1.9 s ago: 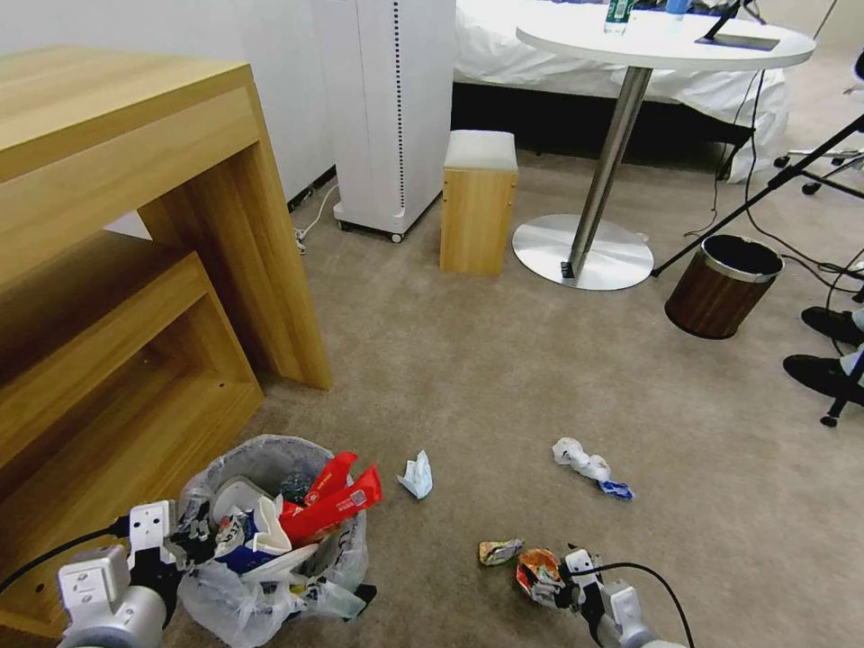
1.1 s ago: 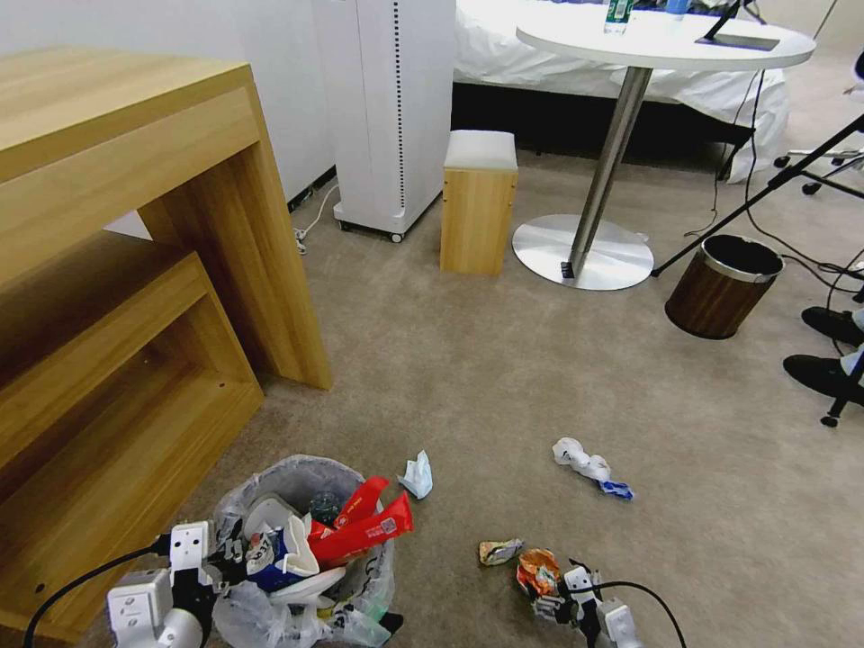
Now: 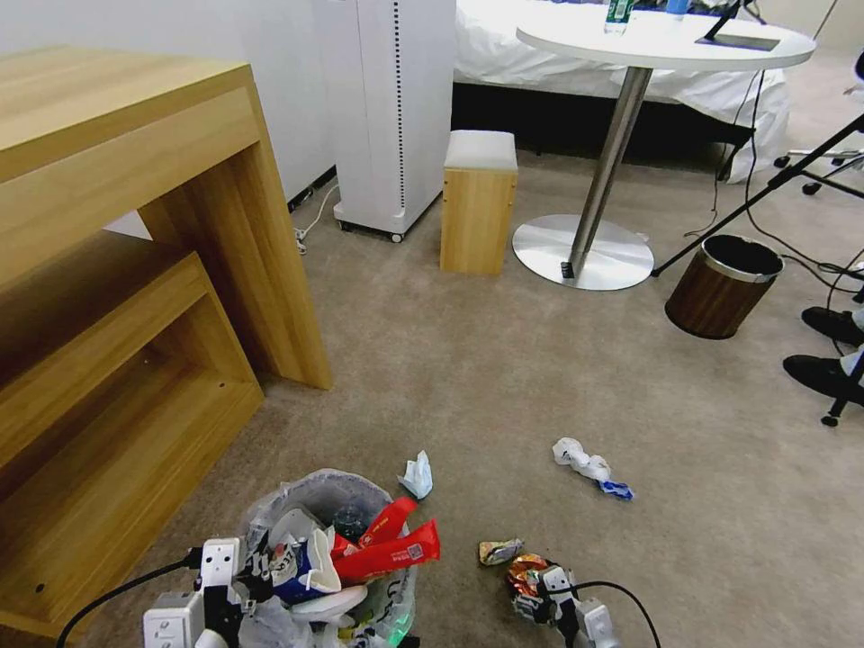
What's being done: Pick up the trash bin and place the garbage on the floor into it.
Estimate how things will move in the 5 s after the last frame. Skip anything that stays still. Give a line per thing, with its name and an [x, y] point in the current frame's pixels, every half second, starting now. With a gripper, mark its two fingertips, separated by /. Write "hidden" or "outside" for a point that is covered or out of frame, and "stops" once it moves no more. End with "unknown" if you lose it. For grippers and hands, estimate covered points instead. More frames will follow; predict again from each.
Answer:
trash bin with plastic liner: [329, 571] [329, 569] [328, 567] [326, 557] [322, 542] [319, 545] [321, 548] [323, 552] [326, 558] [330, 565] [332, 572]
crushed orange can: [531, 578] [518, 555] [505, 532] [474, 458] [432, 351] [328, 427] [306, 483] [331, 503] [351, 515] [354, 522] [354, 529]
crumpled yellow wrapper: [499, 551] [496, 542] [493, 533] [492, 529] [493, 529] [493, 529] hidden hidden [493, 529] stops
robot's left gripper: [263, 536]/[263, 536] [263, 536]/[263, 536] [262, 539]/[262, 539] [261, 518]/[261, 518] [253, 505]/[253, 505] [259, 504]/[259, 504] [255, 506]/[255, 506] [262, 515]/[262, 515] [263, 514]/[263, 514] [274, 525]/[274, 525] [269, 532]/[270, 532]
robot's right gripper: [547, 564]/[504, 584] [530, 552]/[509, 562] [521, 545]/[518, 546] [520, 478]/[517, 480] [505, 320]/[501, 323] [361, 395]/[358, 398] [330, 465]/[327, 469] [343, 451]/[319, 480] [462, 367]/[416, 395] [514, 432]/[476, 462] [527, 467]/[501, 508]

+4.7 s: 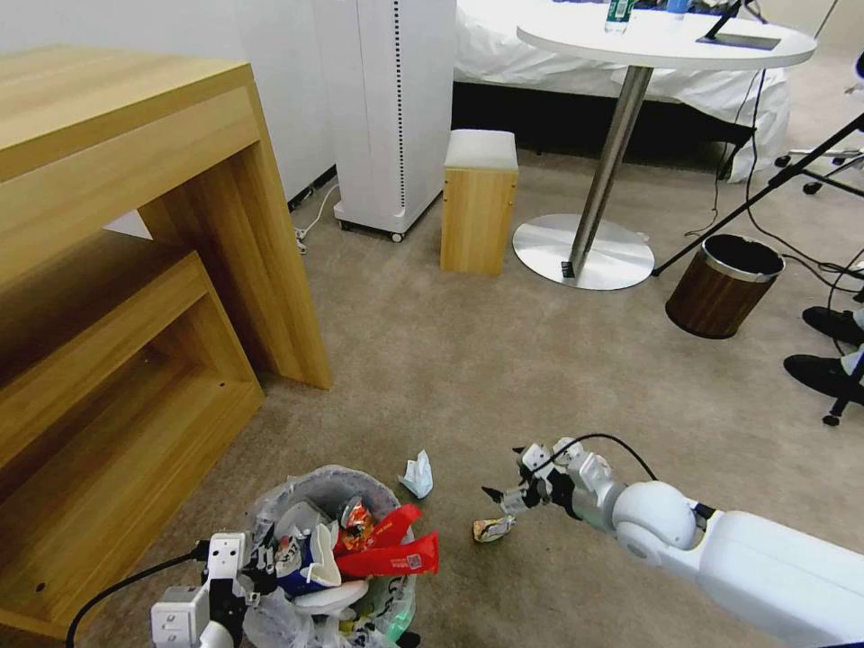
trash bin with plastic liner: [332, 568] [332, 575] [335, 582] [335, 585] [336, 587] [337, 588] [336, 585] [332, 576] [328, 567] [329, 568] [332, 577]
crushed orange can: [355, 525] [354, 532] [358, 540] [358, 541] [360, 544] [360, 545] [360, 542] [360, 535] [360, 527] [363, 529] [367, 539]
robot's left gripper: [271, 528]/[271, 528] [271, 535]/[271, 535] [274, 543]/[274, 543] [274, 547]/[275, 547] [277, 551]/[277, 551] [277, 551]/[277, 551] [278, 554]/[278, 554] [275, 543]/[275, 543] [261, 514]/[262, 514] [268, 529]/[268, 529] [271, 535]/[272, 535]
robot's right gripper: [513, 445]/[480, 481] [524, 477]/[500, 519] [513, 495]/[490, 537] [510, 498]/[488, 539] [502, 510]/[480, 552] [502, 509]/[479, 550] [499, 519]/[486, 539] [489, 514]/[489, 515] [485, 463]/[485, 463] [498, 476]/[491, 485] [501, 488]/[480, 516]

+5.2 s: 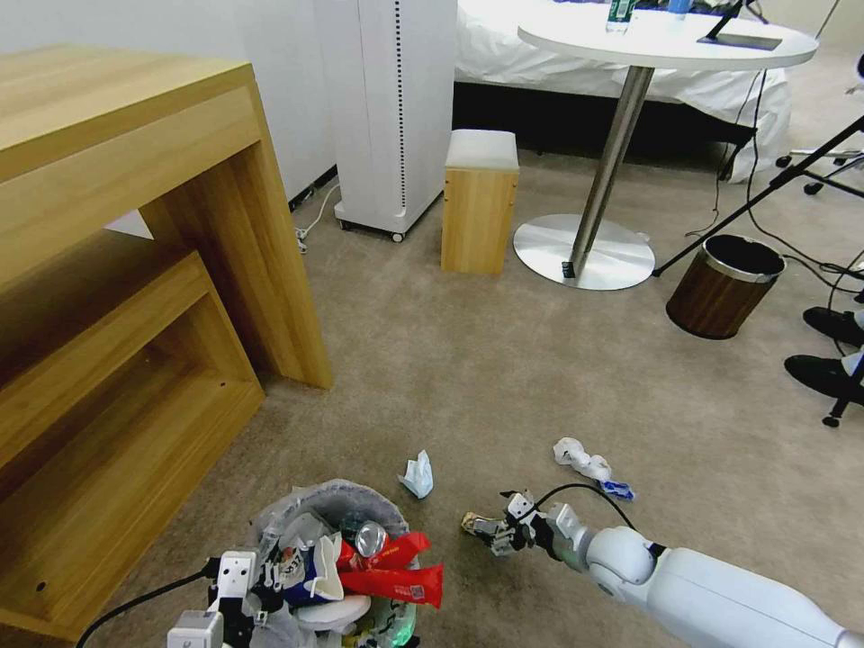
trash bin with plastic liner: [333, 580] [333, 583] [332, 585] [333, 587] [336, 588] [335, 583] [332, 568] [328, 562] [323, 567] [323, 560] [321, 556]
crushed orange can: [369, 543] [368, 545] [368, 546] [368, 549] [370, 551] [370, 544] [367, 529] [365, 522] [359, 526] hidden hidden
crumpled yellow wrapper: [483, 525] [483, 525] [483, 525] [483, 525] [479, 523] [481, 508] [425, 418] [333, 429] [306, 520] [293, 532] [302, 548]
robot's left gripper: [274, 539]/[274, 539] [274, 541]/[274, 541] [274, 545]/[274, 545] [274, 547]/[275, 547] [276, 551]/[277, 551] [276, 543]/[277, 543] [274, 528]/[274, 528] [275, 520]/[275, 520] [265, 525]/[266, 525] [264, 518]/[265, 518] [265, 515]/[265, 515]
robot's right gripper: [501, 491]/[475, 527] [498, 501]/[472, 539] [494, 510]/[470, 547] [495, 514]/[471, 552] [485, 524]/[470, 548] [480, 516]/[479, 517] [449, 397]/[449, 397] [309, 457]/[309, 458] [299, 531]/[298, 532] [307, 513]/[296, 537] [321, 467]/[295, 523]

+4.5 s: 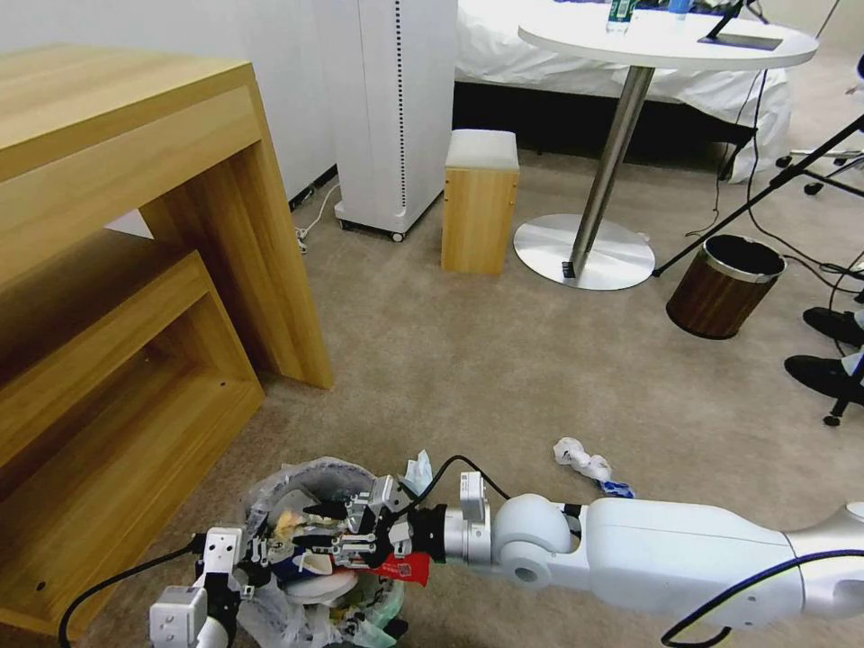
trash bin with plastic liner: [323, 560] [321, 556] [305, 535] [290, 510] [278, 500] [276, 505] [285, 514] [294, 523] [284, 518] [279, 519] [272, 520]
crushed orange can: hidden hidden [341, 496] [325, 469] [309, 454] [307, 457] [315, 465] [324, 474] [315, 469] [312, 470] [305, 471]
crumpled yellow wrapper: [293, 532] [302, 548] [286, 527] [270, 504] [257, 495] [256, 499] [266, 509] [275, 519] [265, 514] [260, 515] [253, 516]
light blue face mask: [417, 475] [417, 475] [417, 475] [417, 475] [417, 475] [417, 477] [418, 481] [418, 485] [417, 499] stops
twisted white and blue plastic wrapper: [591, 468] [591, 468] hidden [591, 468] [591, 468] [592, 470] [593, 474] [594, 477] [599, 491] stops
robot's left gripper: [264, 518]/[265, 518] [265, 515]/[265, 515] [247, 491]/[247, 491] [231, 477]/[231, 477] [210, 475]/[210, 475] [203, 480]/[203, 480] [216, 495]/[216, 495] [227, 500]/[227, 500] [218, 493]/[219, 493] [207, 490]/[208, 490] [202, 489]/[202, 489]
robot's right gripper: [307, 513]/[296, 537] [321, 467]/[295, 523] [421, 314]/[381, 351] [609, 313]/[556, 326] [662, 351]/[604, 352] [647, 353]/[589, 354] [638, 359]/[581, 363] [622, 362]/[566, 367] [613, 357]/[558, 366] [538, 354]/[493, 365] [474, 419]/[435, 439]

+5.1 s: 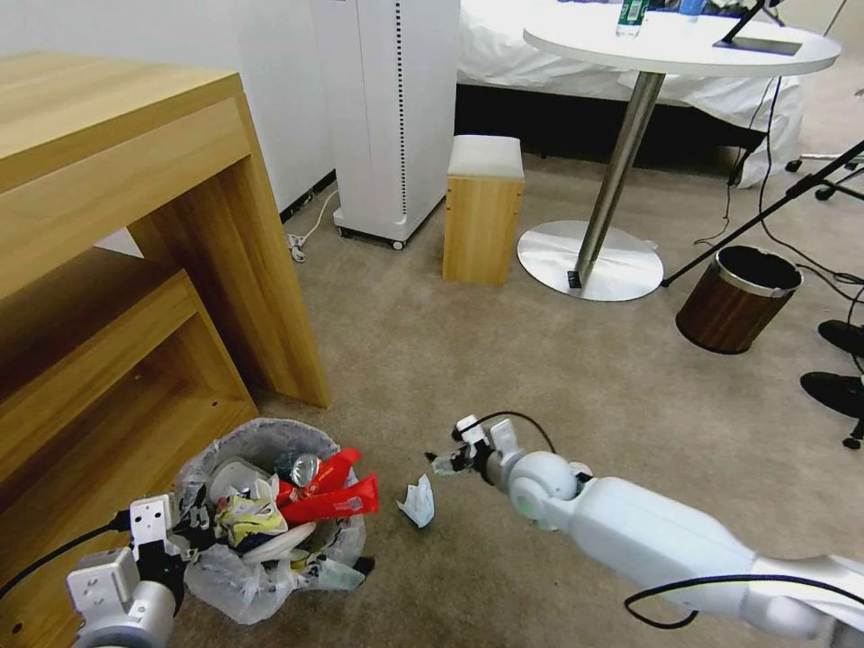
trash bin with plastic liner: [270, 520] [276, 528] [282, 537] [287, 544] [293, 548] [297, 552] [298, 548] [296, 541] [298, 549] [301, 552] [303, 555]
crushed orange can: [304, 471] [310, 480] [316, 490] [321, 496] [327, 501] [331, 506] [333, 502] [332, 494] [331, 502] hidden hidden
crumpled yellow wrapper: [251, 516] [257, 524] [263, 533] [270, 539] [274, 543] [278, 547] [278, 543] [278, 536] [279, 543] [281, 546] [283, 550]
light blue face mask: [417, 502] [417, 502] [417, 502] [417, 502] [417, 502] [418, 498] [424, 460] [388, 426] [282, 462] [291, 490] [299, 505]
robot's left gripper: [202, 491]/[202, 491] [208, 495]/[208, 495] [216, 507]/[216, 507] [222, 513]/[223, 513] [230, 516]/[230, 516] [235, 520]/[235, 520] [237, 522]/[237, 522] [233, 505]/[233, 505] [236, 511]/[236, 511] stops
robot's right gripper: [466, 430]/[427, 450] [415, 461]/[376, 480] [429, 487]/[388, 505] [434, 496]/[394, 513] [432, 501]/[394, 518] [429, 495]/[404, 505] [417, 482]/[413, 484] [403, 349]/[403, 349] [265, 434]/[265, 434] [279, 490]/[270, 501] [299, 478]/[266, 516]

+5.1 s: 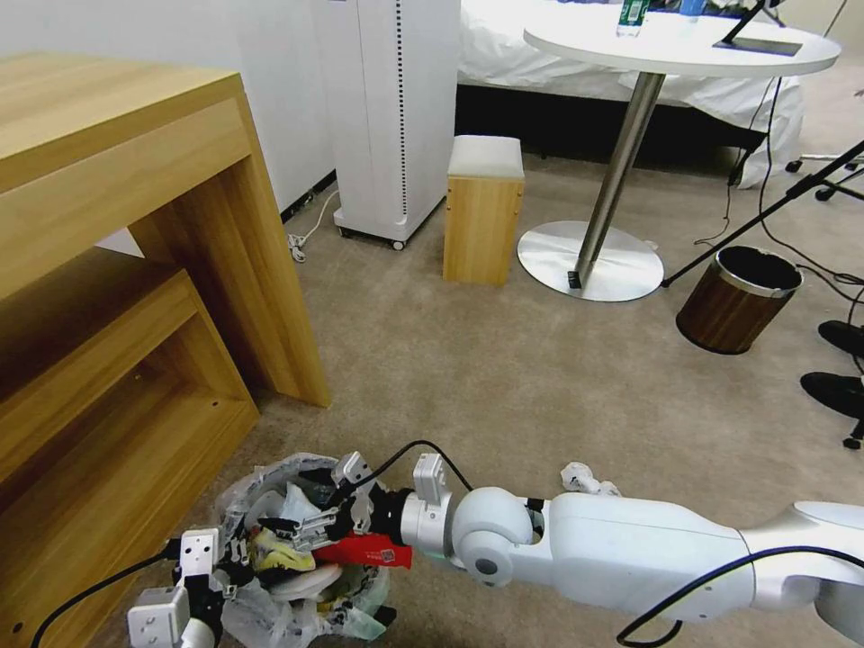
trash bin with plastic liner: [304, 556] [305, 553] [312, 556] [317, 562] [317, 568] [320, 571] [320, 570] [317, 575] [313, 578] [316, 567] [319, 555]
crushed orange can: hidden [342, 506] [349, 511] [355, 518] [356, 525] [359, 526] [360, 526] [356, 532] [352, 536] [354, 523] [356, 509]
crumpled yellow wrapper: [283, 551] [284, 546] [292, 548] [298, 554] [298, 560] [300, 563] [300, 562] [297, 567] [293, 571] [295, 558] [297, 544]
light blue face mask: [301, 508] [314, 500] [323, 502] [329, 509] [331, 516] [333, 518] [333, 517] [331, 522] [326, 527] [329, 514] [329, 501]
twisted white and blue plastic wrapper: [601, 494] [601, 494] [601, 494] [596, 498] [589, 505] [540, 516] [537, 516] stops
robot's left gripper: [240, 518]/[240, 518] [244, 520]/[244, 520] [252, 515]/[252, 515] [257, 523]/[257, 523] [257, 528]/[258, 528] [260, 530]/[260, 530] [259, 533]/[260, 533] [260, 532]/[260, 532] [253, 545]/[254, 545] [259, 529]/[259, 529] [260, 515]/[260, 515]
robot's right gripper: [303, 480]/[265, 524] [315, 382]/[268, 425] [525, 297]/[475, 312] [601, 355]/[548, 361] [596, 359]/[543, 365] [597, 358]/[544, 367] [589, 366]/[536, 375] [564, 415]/[519, 434] [548, 490]/[510, 515] [538, 500]/[502, 526] [537, 495]/[502, 522]

